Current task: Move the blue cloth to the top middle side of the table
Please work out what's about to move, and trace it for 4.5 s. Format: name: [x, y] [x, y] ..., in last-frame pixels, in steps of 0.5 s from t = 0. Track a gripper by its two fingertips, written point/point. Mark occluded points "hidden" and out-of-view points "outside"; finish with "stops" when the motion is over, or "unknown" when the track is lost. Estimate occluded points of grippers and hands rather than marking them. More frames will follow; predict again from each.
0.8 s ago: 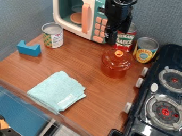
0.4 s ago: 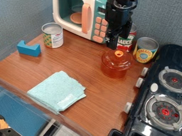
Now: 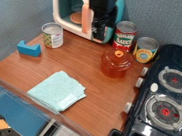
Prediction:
light blue cloth: [57, 91] [57, 91] [57, 91] [57, 91] [57, 91] [57, 91] [63, 85] [72, 71] [78, 60] [79, 56]
black robot gripper: [100, 40]/[111, 27] [71, 57]/[82, 42] [60, 73]/[72, 57] [49, 89]/[61, 72] [49, 96]/[60, 80] [50, 99]/[60, 84] [57, 91]/[66, 78] [67, 76]/[74, 65] [73, 64]/[79, 55] [75, 60]/[81, 51]

